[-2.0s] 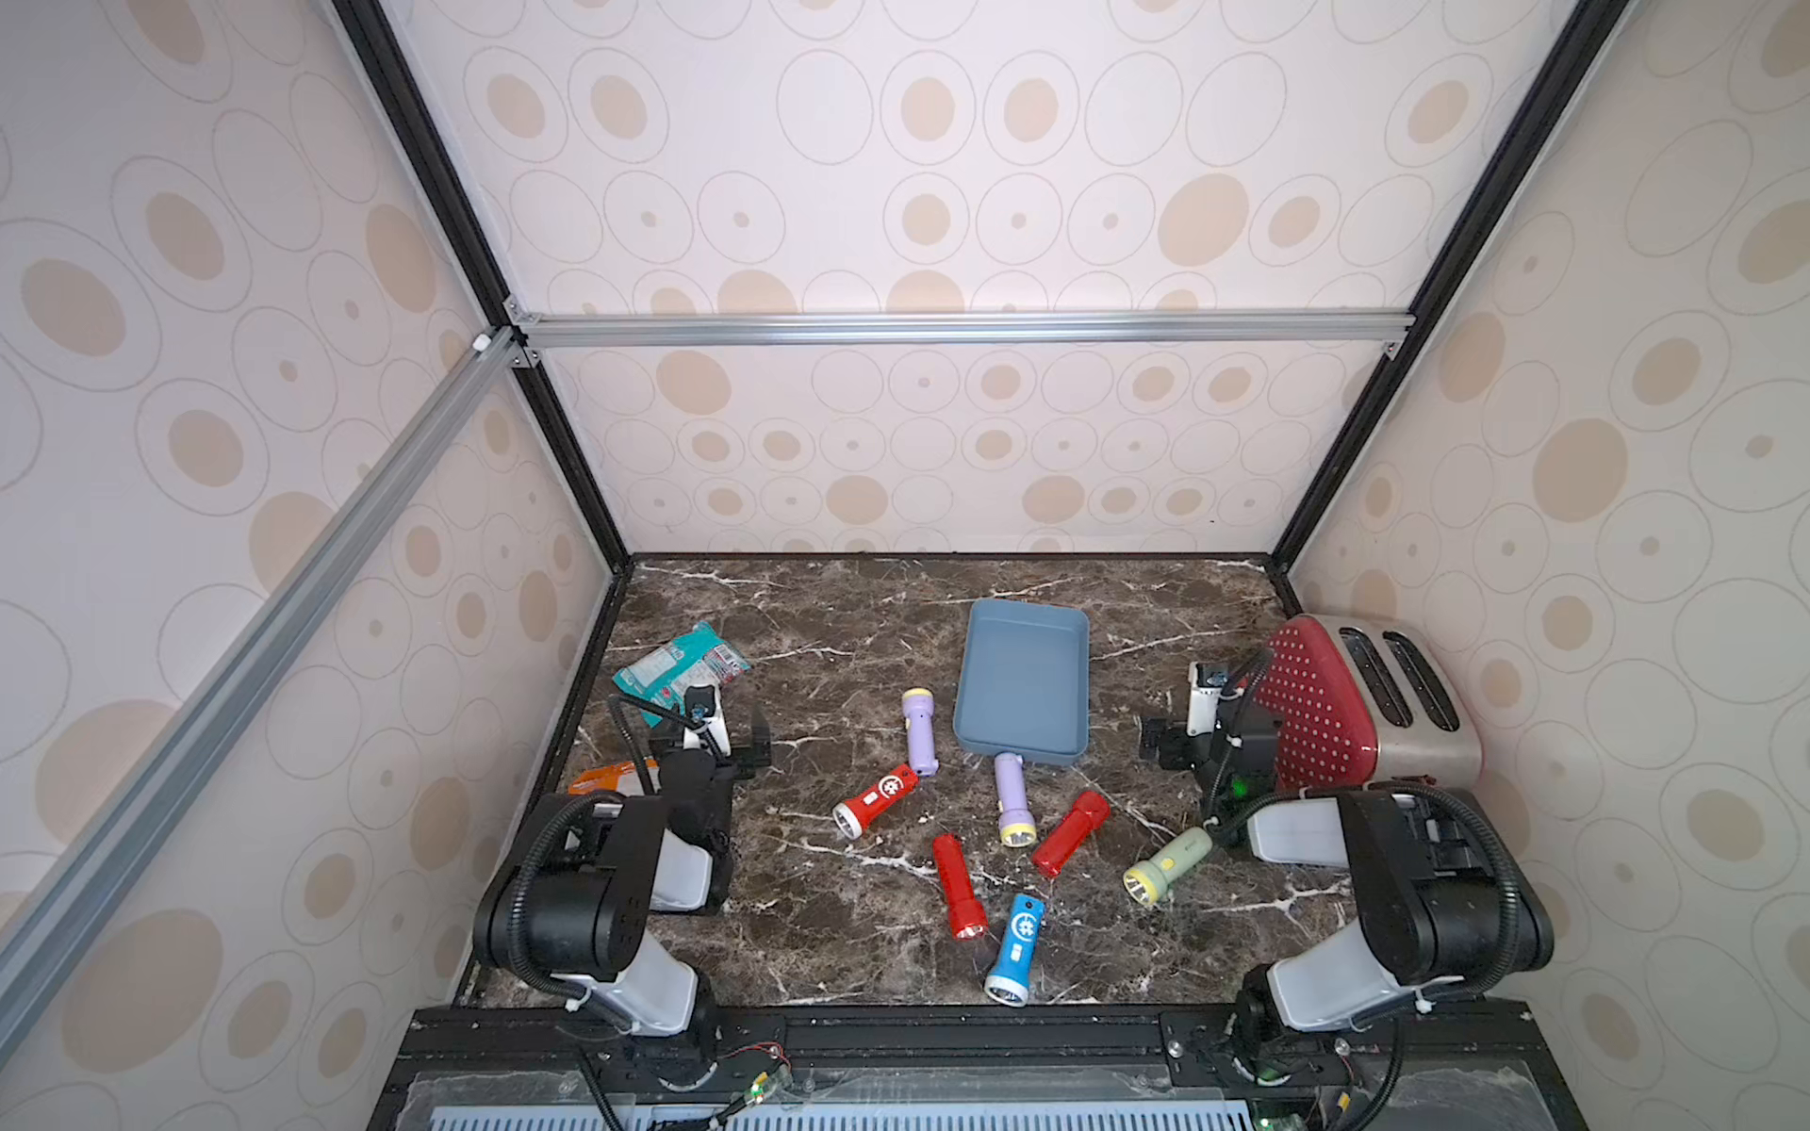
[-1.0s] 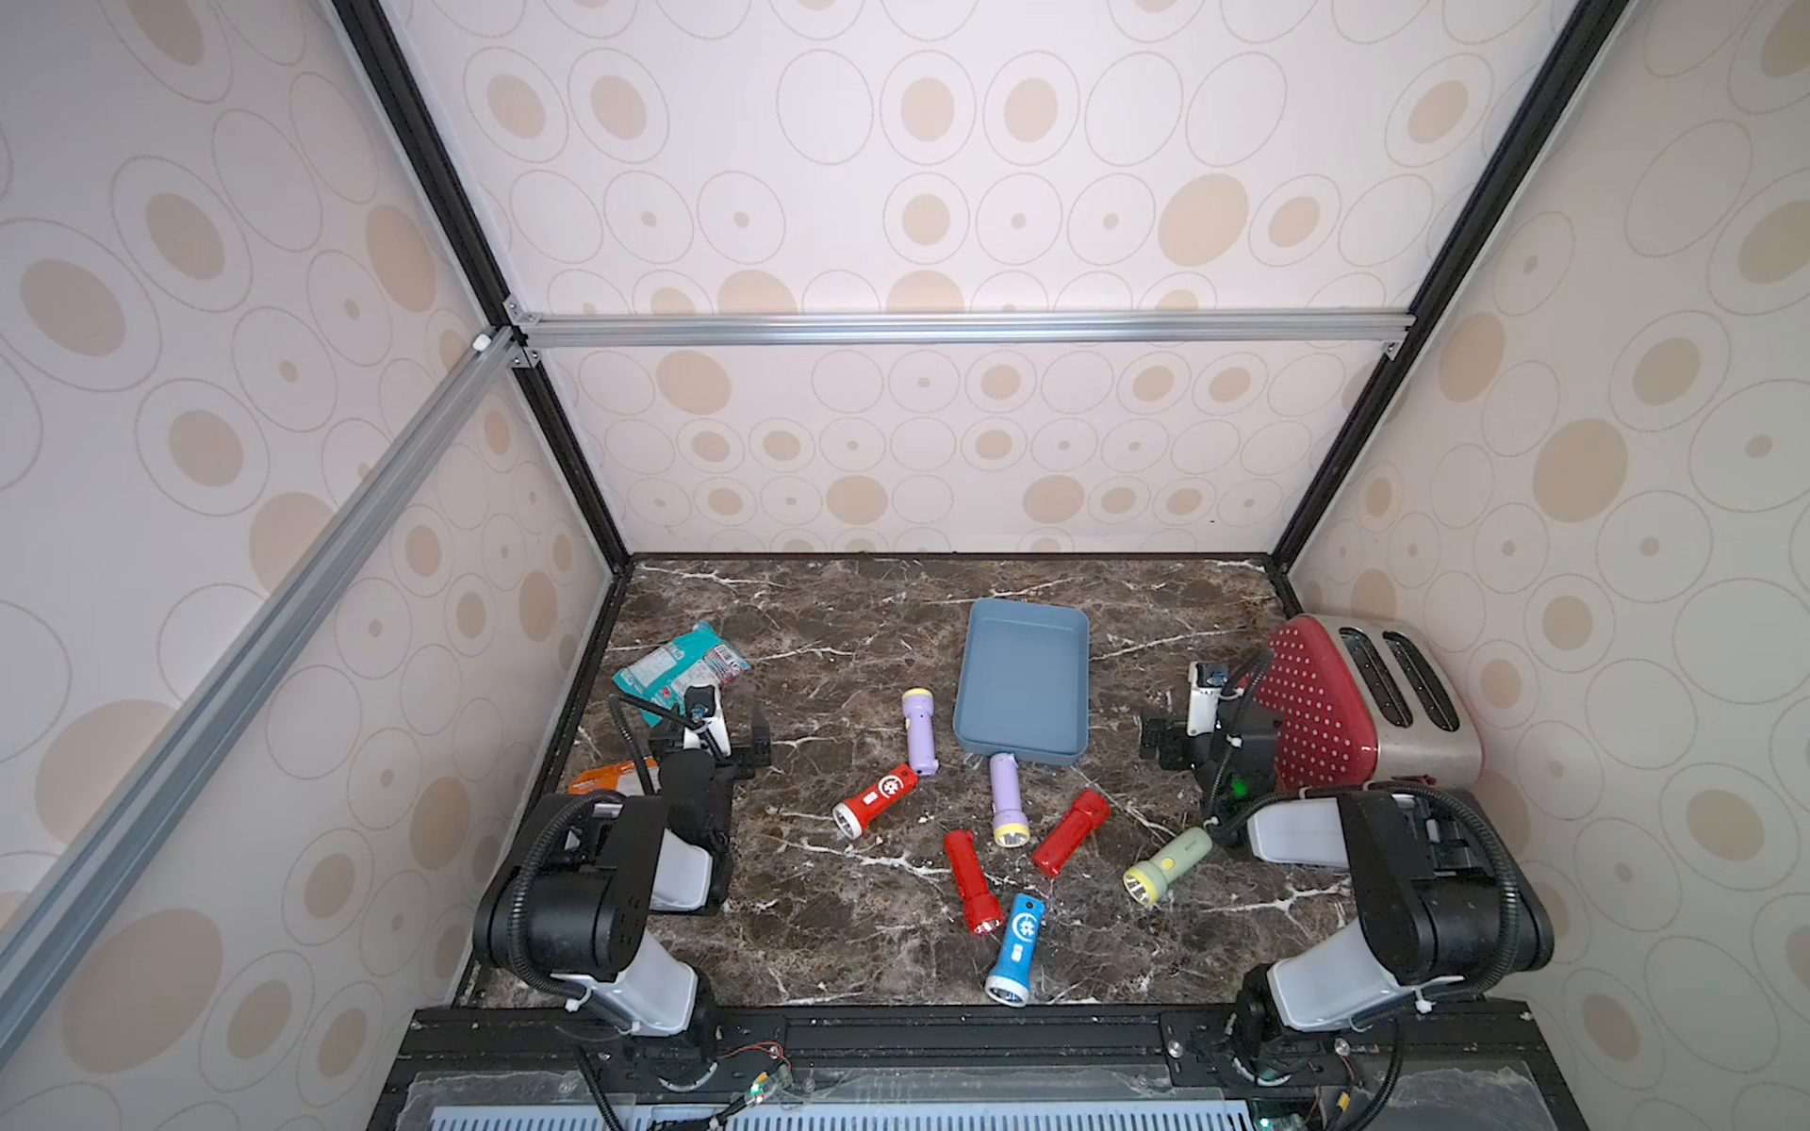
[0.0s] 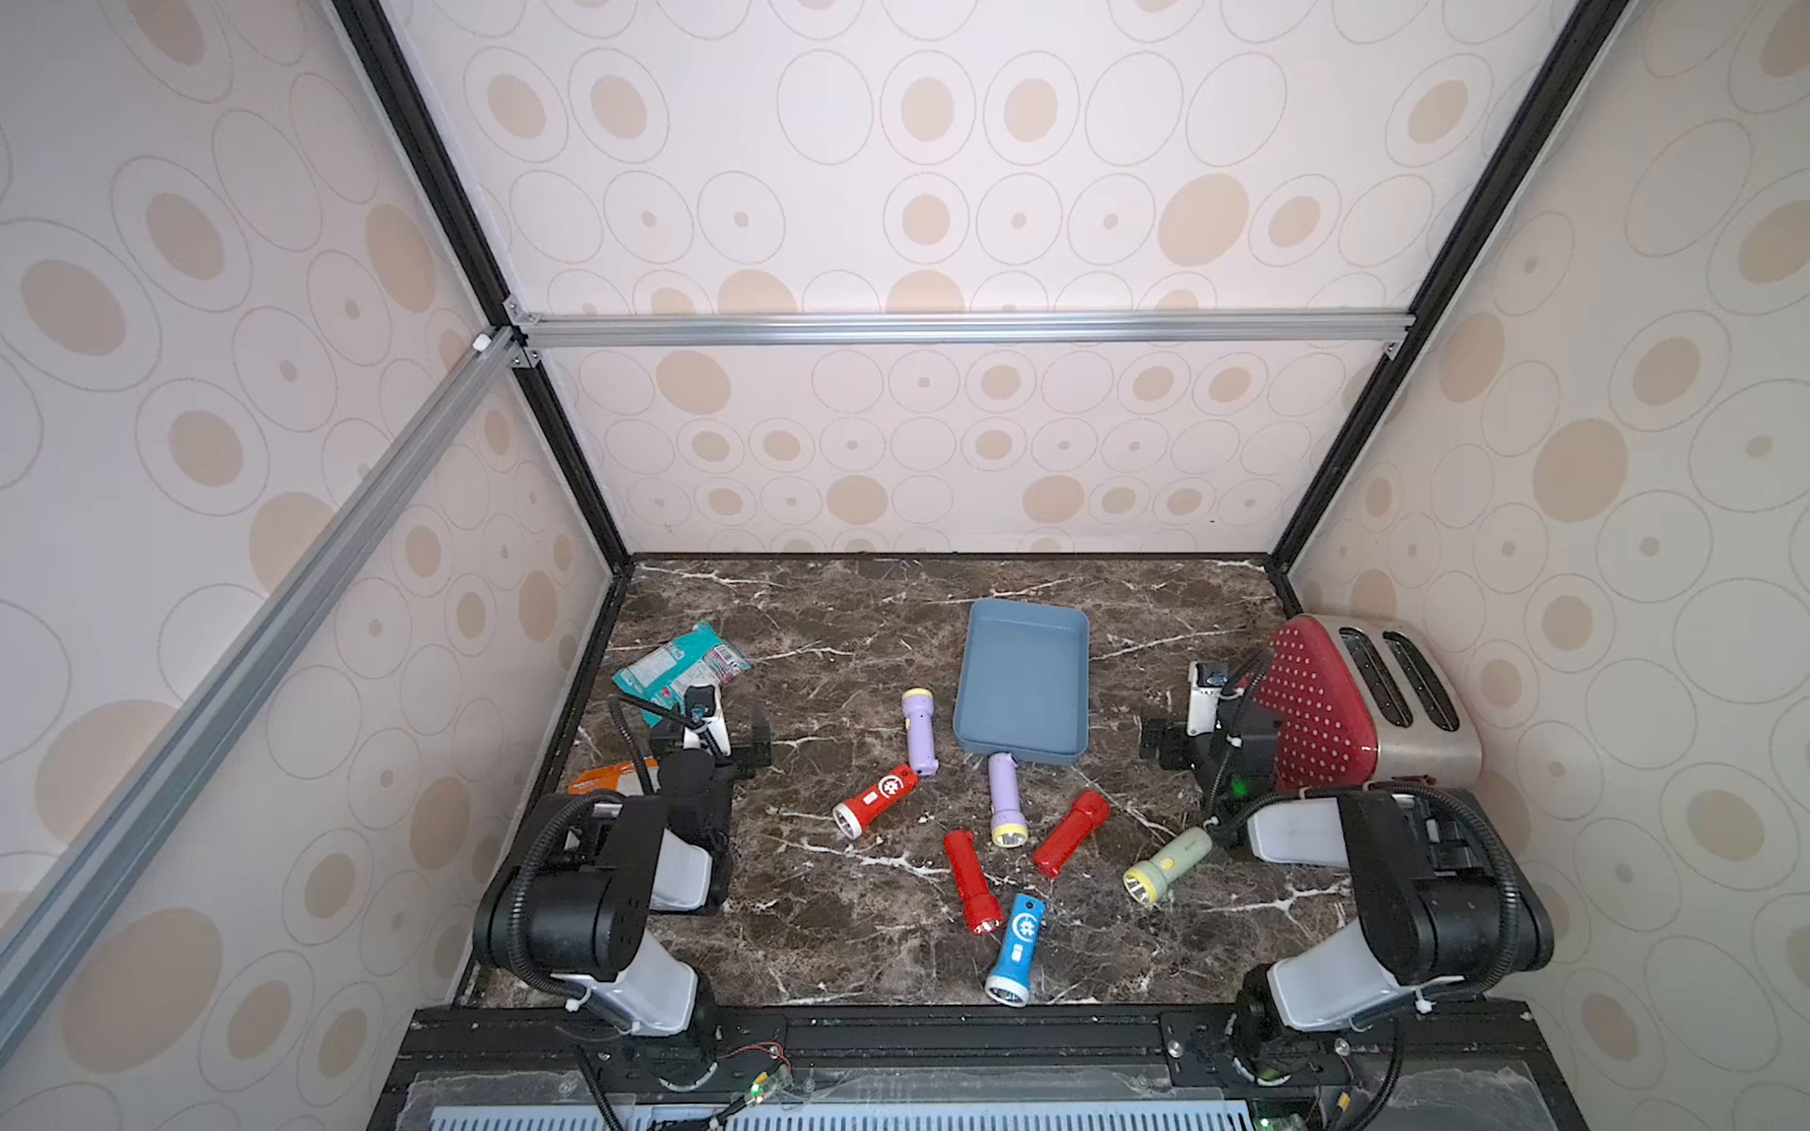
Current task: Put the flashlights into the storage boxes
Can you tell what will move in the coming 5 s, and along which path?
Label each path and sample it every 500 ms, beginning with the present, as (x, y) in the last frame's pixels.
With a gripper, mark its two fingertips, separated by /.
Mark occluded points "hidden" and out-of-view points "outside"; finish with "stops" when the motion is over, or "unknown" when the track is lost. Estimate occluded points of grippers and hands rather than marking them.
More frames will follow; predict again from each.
pale green flashlight: (1165, 865) (1165, 865) (1165, 865) (1162, 862) (1154, 851) (1127, 817) (1126, 812) (1131, 817) (1140, 813) (1099, 737) (1007, 666)
robot's left gripper: (686, 708)/(756, 703) (700, 659)/(771, 658) (724, 745)/(773, 722) (842, 713)/(901, 701) (797, 732)/(861, 717) (807, 725)/(870, 714) (825, 729)/(884, 723) stops
robot's right gripper: (1145, 710)/(1210, 708) (1172, 629)/(1242, 646) (1165, 734)/(1227, 767) (1175, 846)/(1230, 895) (1167, 873)/(1205, 921) (1163, 812)/(1201, 859) (1126, 779)/(1163, 820) (1126, 805)/(1147, 826) (1130, 807)/(1153, 822) (1092, 709)/(1118, 715) (995, 653)/(1017, 656)

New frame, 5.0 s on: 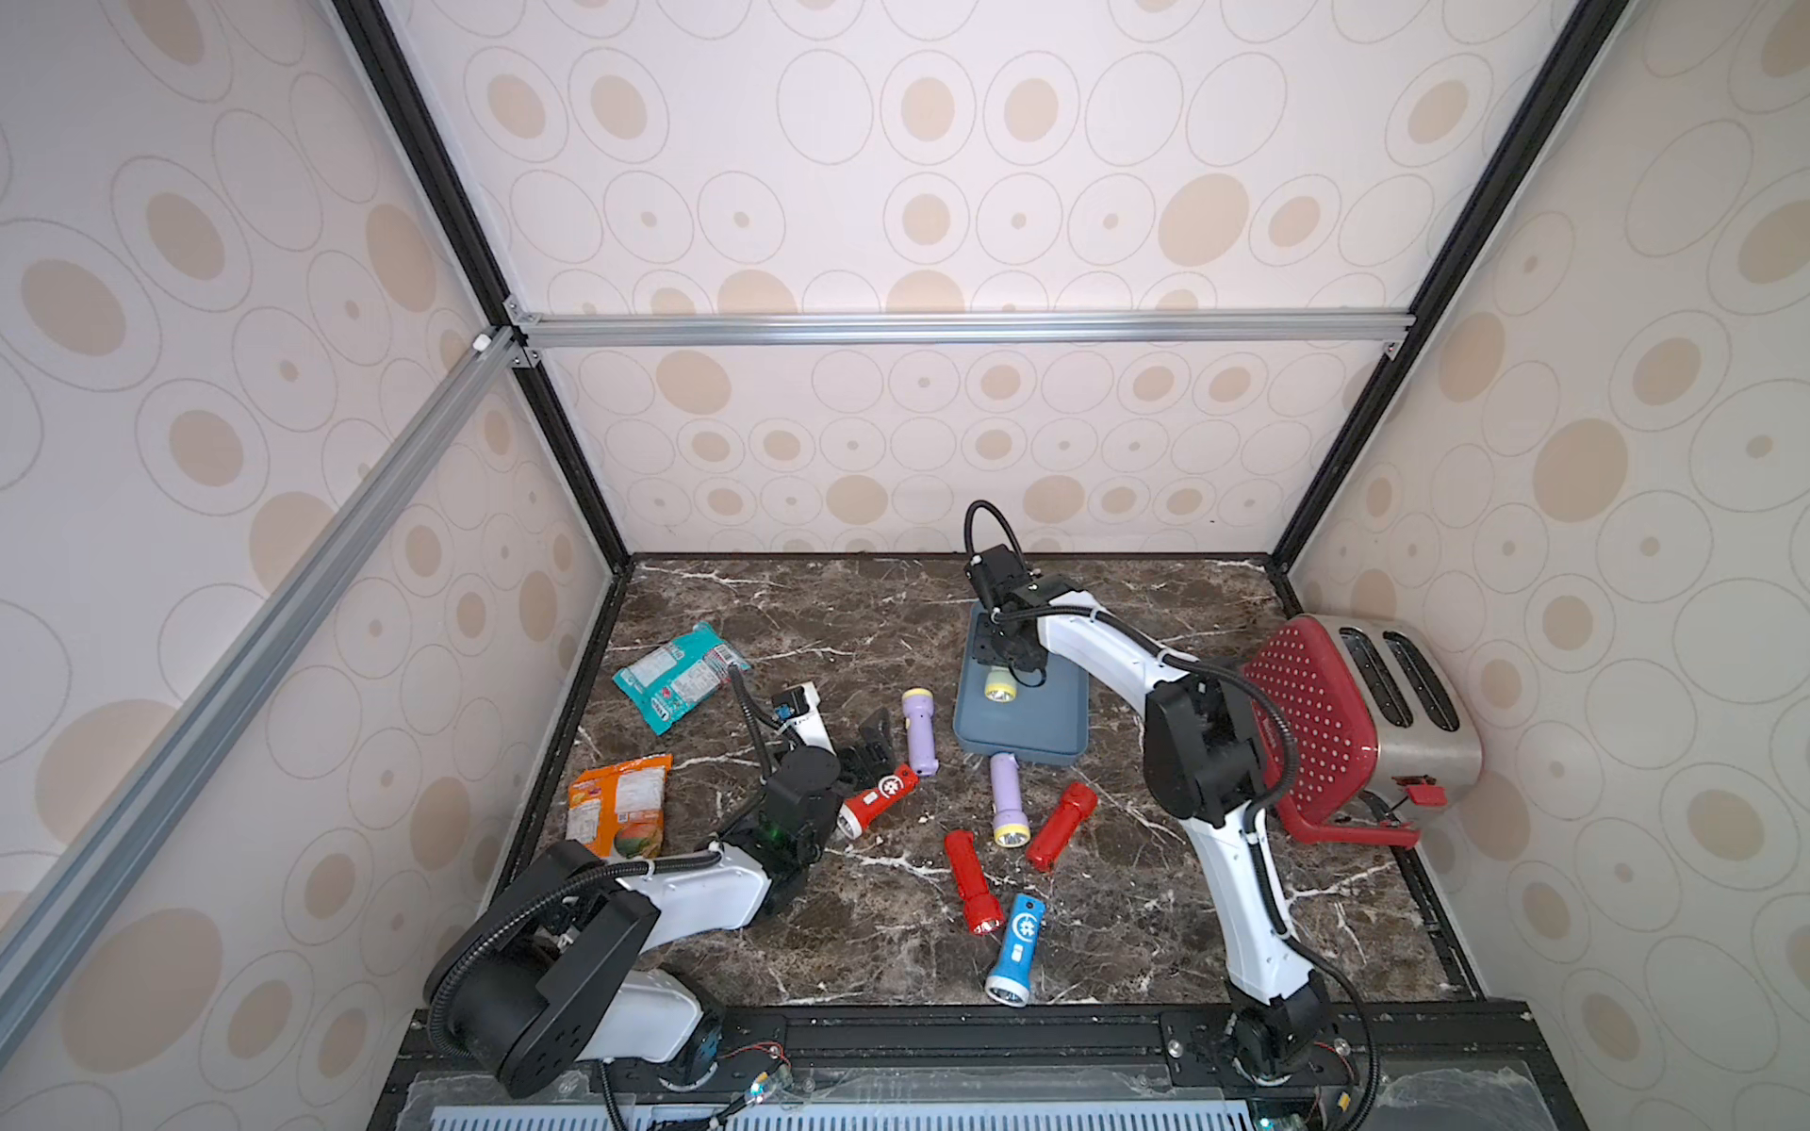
plain red flashlight: (1063, 826) (1063, 826) (1063, 826) (1063, 826) (1063, 826) (1063, 826) (1066, 831) (1069, 831) (1092, 795) (1046, 718) (1015, 657)
robot's right gripper: (992, 653)/(1014, 657) (981, 650)/(1001, 654) (972, 641)/(995, 649) (968, 639)/(1002, 651) (1070, 746)/(1108, 765) (1063, 803)/(1099, 824) (1053, 820)/(1085, 835) (1058, 822)/(1081, 832) (1082, 774)/(1107, 782) (1039, 702)/(1063, 708) (1001, 637)/(1024, 640)

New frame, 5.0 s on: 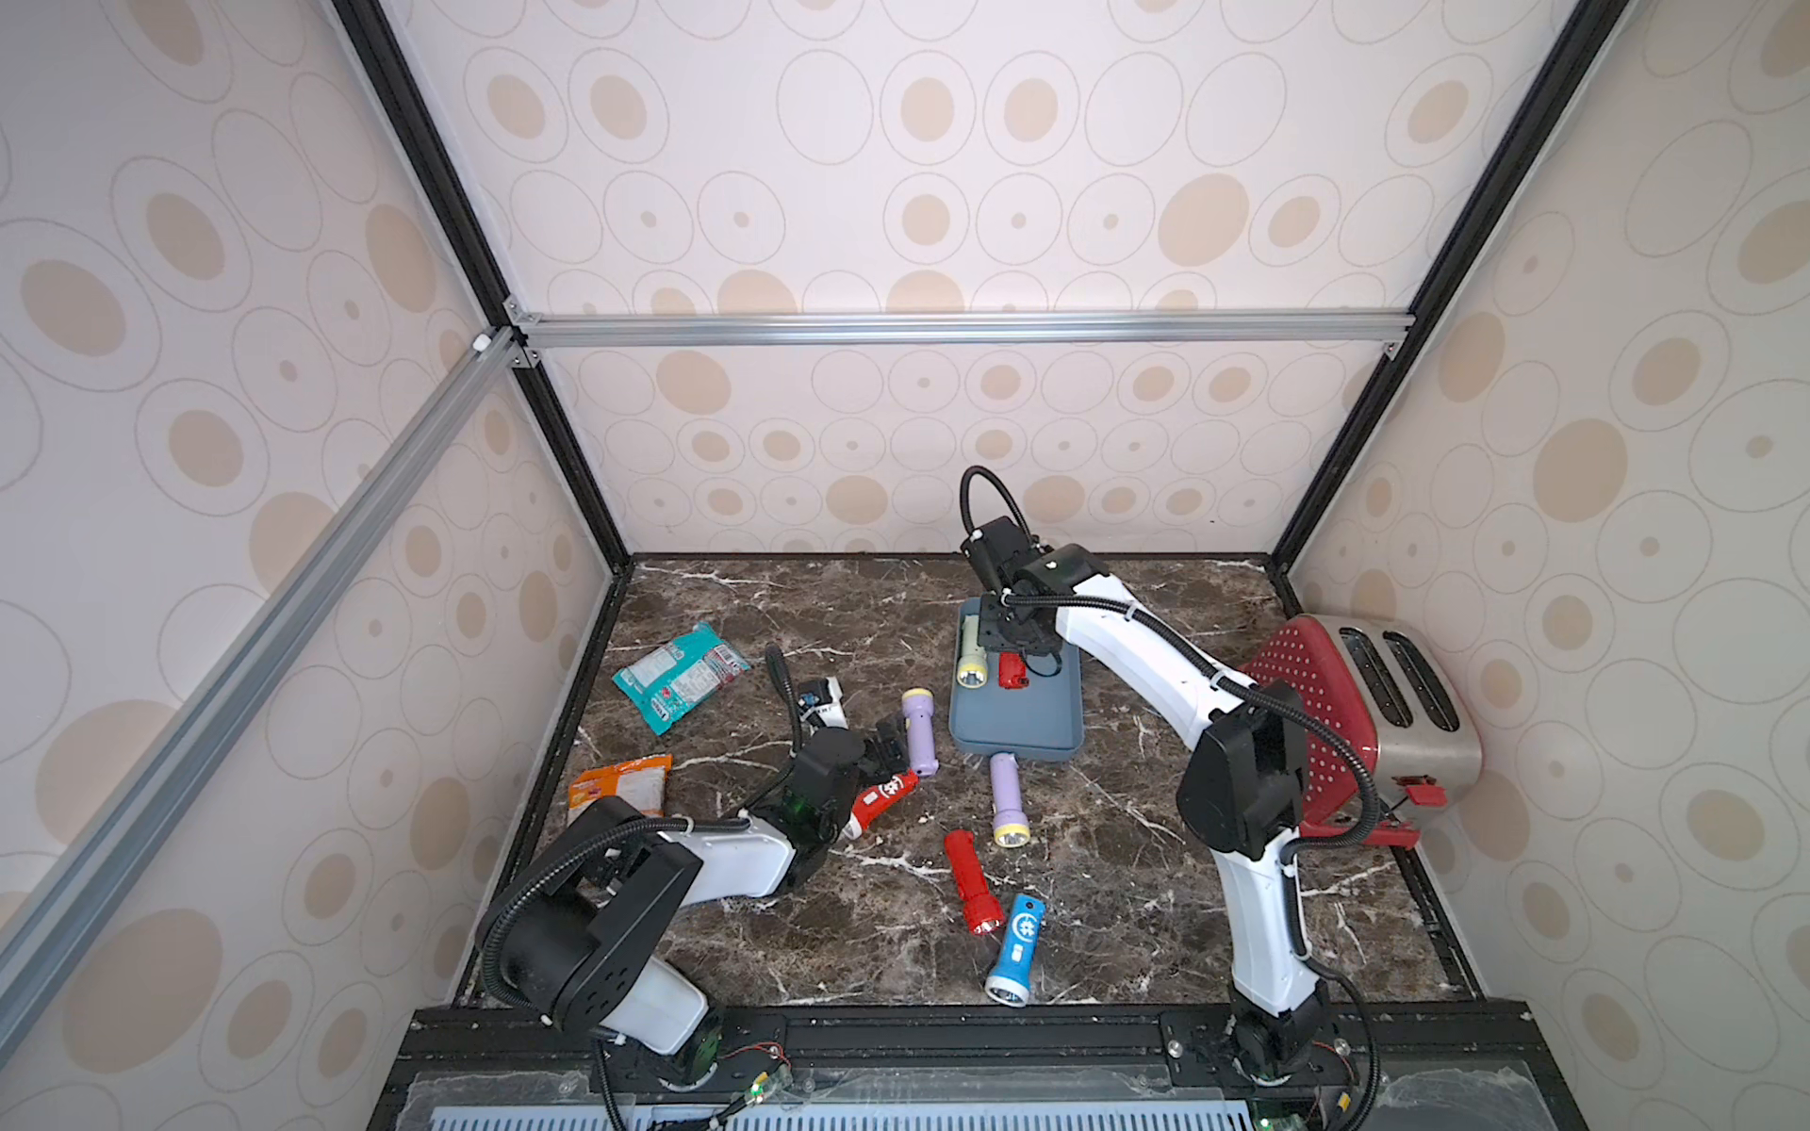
plain red flashlight: (1013, 653) (1049, 647) (1013, 653) (998, 651) (996, 652) (992, 649) (990, 647) (990, 647) (995, 649) (1019, 657) (1032, 662)
robot's left gripper: (843, 733)/(897, 716) (839, 733)/(894, 716) (840, 730)/(895, 713) (841, 733)/(896, 716) (843, 731)/(898, 714) (845, 732)/(900, 716) (852, 732)/(906, 716) (856, 734)/(910, 719) (857, 733)/(910, 719) (861, 735)/(914, 722) (881, 711)/(927, 698)
robot's right gripper: (1002, 636)/(1026, 638) (1037, 634)/(1060, 638) (1003, 642)/(1024, 647) (987, 642)/(1008, 648) (982, 643)/(1010, 652) (974, 640)/(999, 649) (1033, 679)/(1063, 683) (1066, 721)/(1094, 721) (1068, 743)/(1088, 742) (1091, 748)/(1111, 745) (1134, 770)/(1165, 769)

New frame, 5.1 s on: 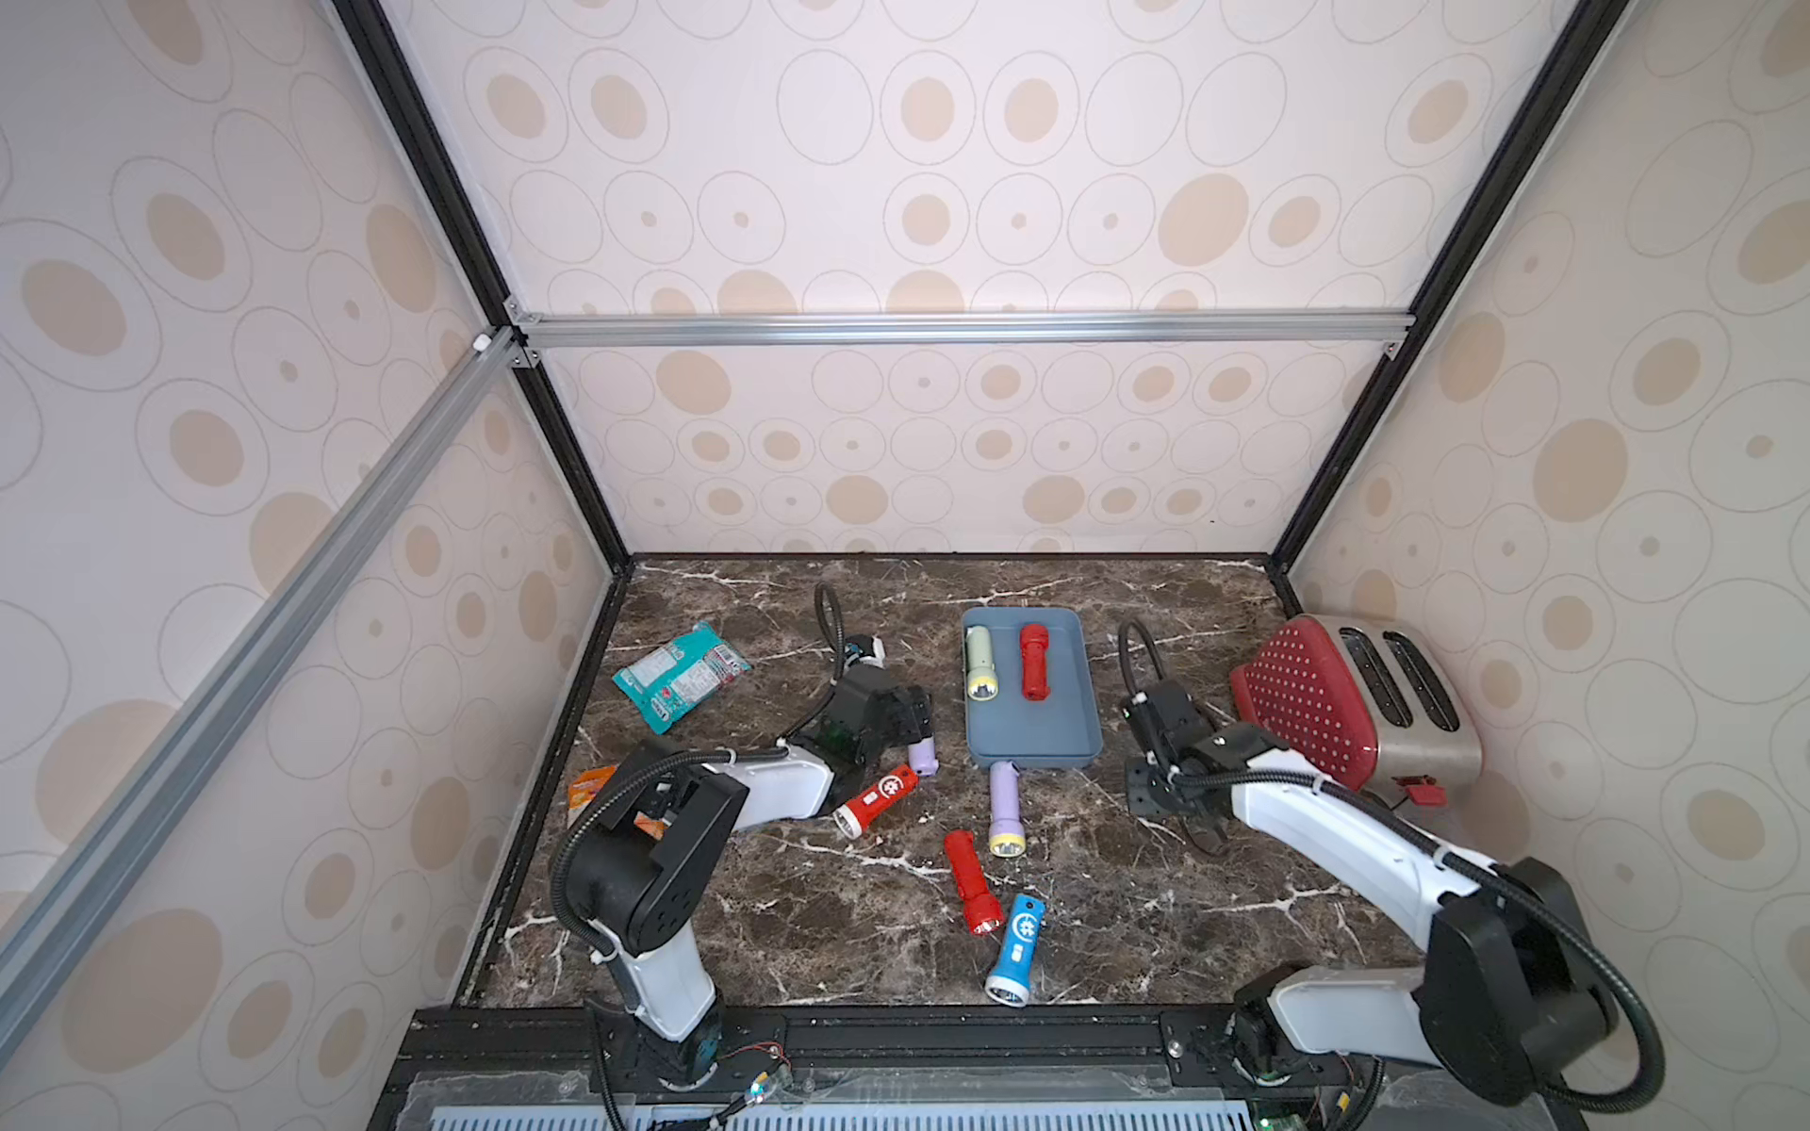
robot's left gripper: (890, 707)/(933, 695) (892, 703)/(932, 694) (892, 730)/(933, 722) (900, 731)/(928, 726) (895, 715)/(919, 709) (919, 671)/(952, 665) (890, 747)/(922, 744) (896, 749)/(926, 748) (907, 733)/(930, 733) (982, 637)/(1005, 633) (996, 662)/(1017, 659)
robot's right gripper: (1142, 791)/(1174, 791) (1149, 817)/(1185, 821) (1154, 809)/(1193, 814) (1155, 816)/(1194, 820) (1161, 806)/(1200, 811) stops

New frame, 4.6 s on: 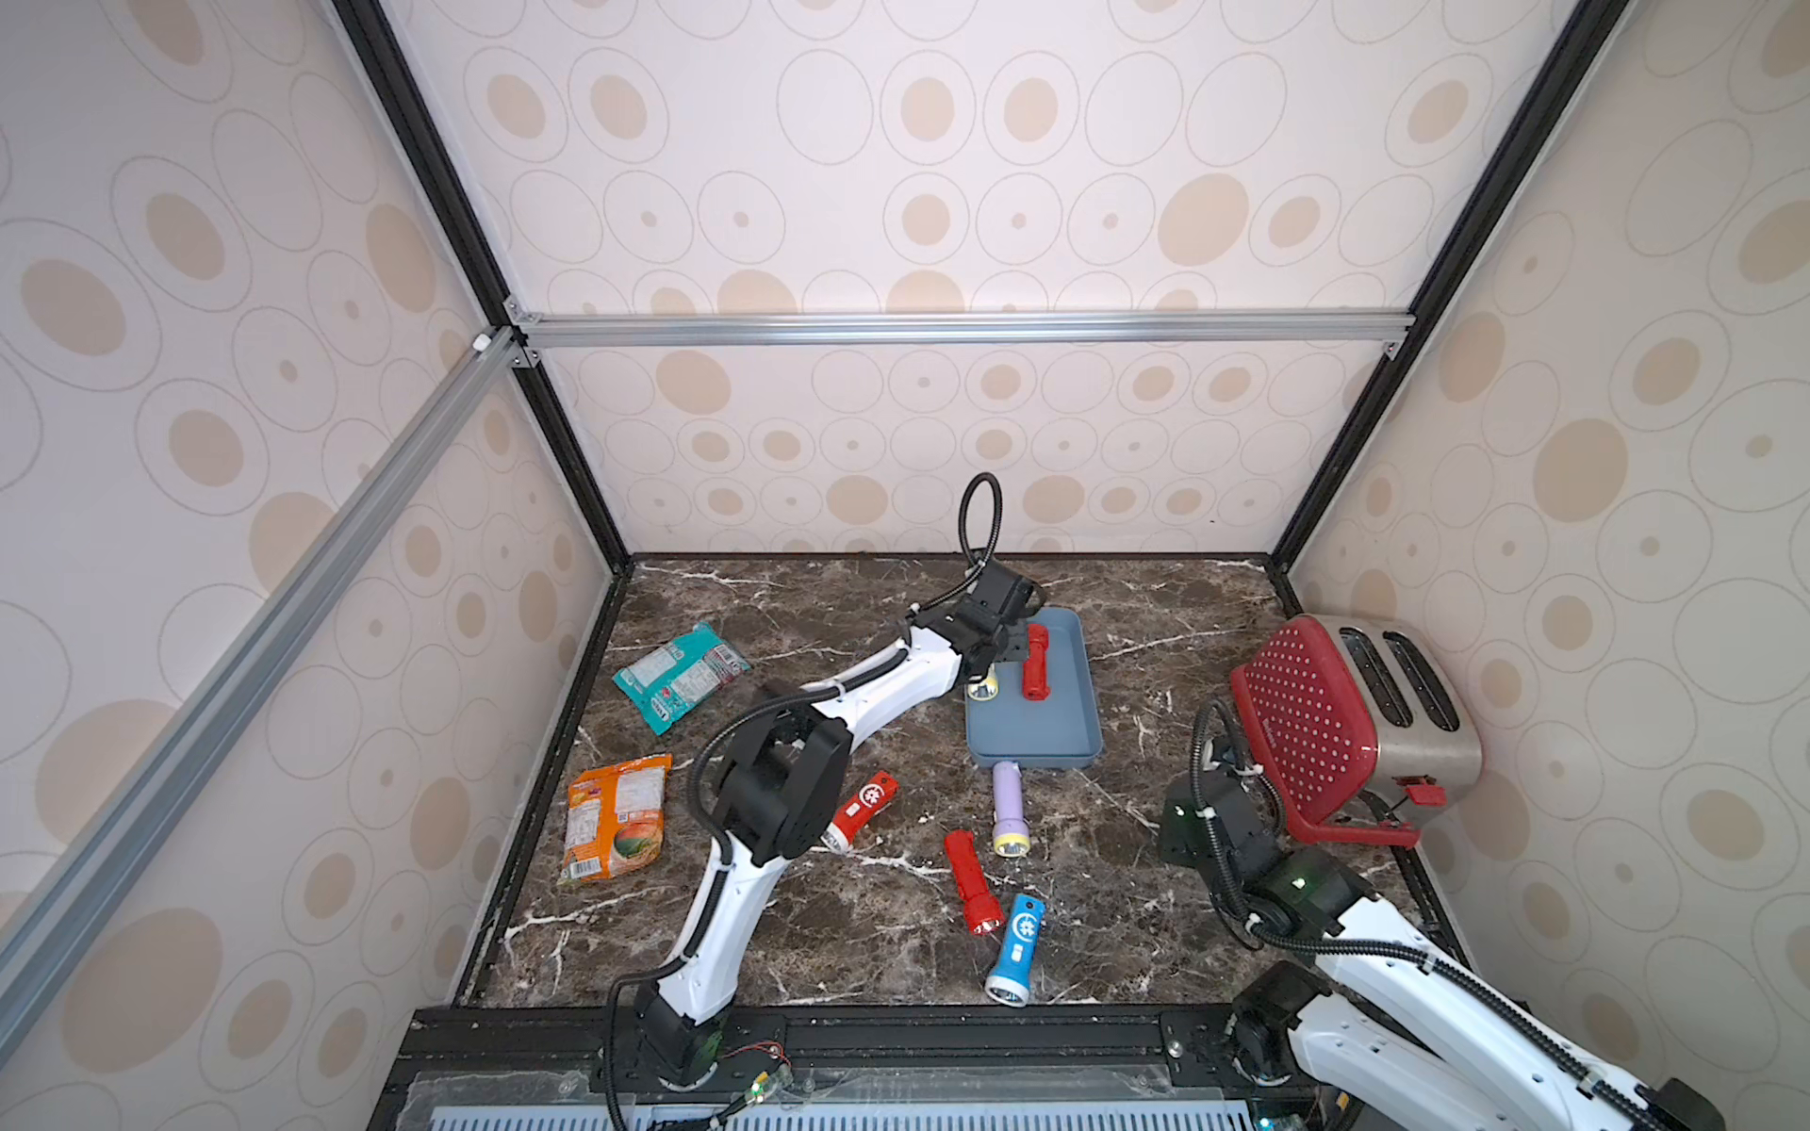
robot's left gripper: (991, 635)/(1014, 631) (996, 662)/(1017, 659) (996, 670)/(1018, 667) (1000, 680)/(1021, 676) (1005, 683)/(1033, 678) (1015, 679)/(1040, 674) (1020, 676)/(1047, 673) (960, 644)/(999, 643) (845, 723)/(890, 717) (863, 726)/(905, 721) (870, 726)/(912, 721)
robot's right gripper: (1170, 805)/(1212, 813) (1172, 805)/(1214, 813) (1172, 805)/(1213, 813) (1171, 807)/(1212, 815) (1171, 808)/(1211, 815) (1169, 809)/(1210, 817) (1168, 814)/(1209, 821) (1157, 813)/(1199, 818) (1108, 805)/(1151, 809) (1044, 812)/(1084, 820) (984, 798)/(1022, 801)

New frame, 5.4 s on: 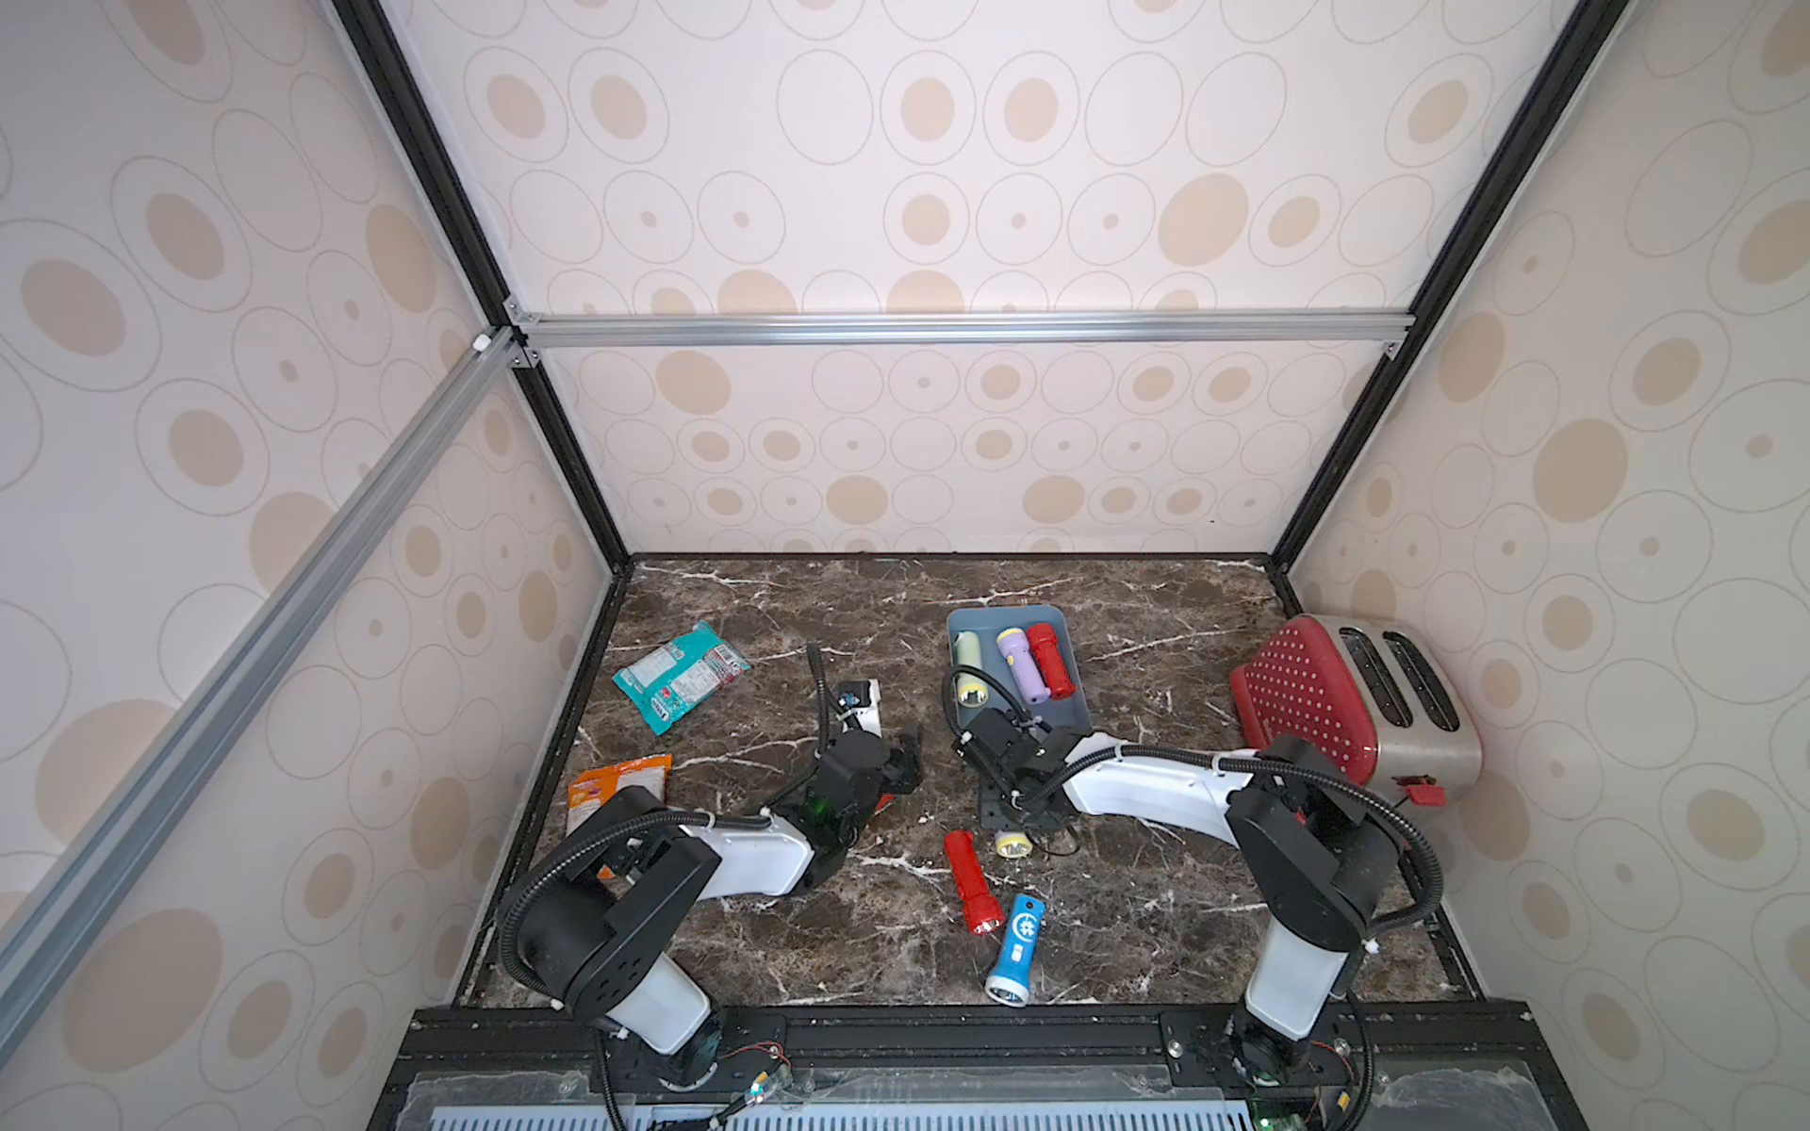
lilac flashlight: (1007, 809) (1007, 809) (1018, 806) (1013, 696) (996, 667) stops
robot's left gripper: (878, 730)/(920, 727) (887, 726)/(929, 724) (893, 725)/(933, 724) (881, 727)/(923, 724) (881, 722)/(923, 720) (882, 722)/(925, 720) (885, 724)/(928, 723) (887, 722)/(931, 721) (903, 724)/(950, 714) (931, 830)/(979, 811) (936, 864)/(979, 845)
robot's right gripper: (994, 811)/(1028, 811) (990, 798)/(1023, 797) (1011, 792)/(1035, 789) (1001, 676)/(1026, 672) (983, 651)/(1005, 647) (986, 652)/(1014, 645) (1017, 672)/(1053, 664) (1153, 786)/(1198, 783) (1153, 822)/(1196, 823) stops

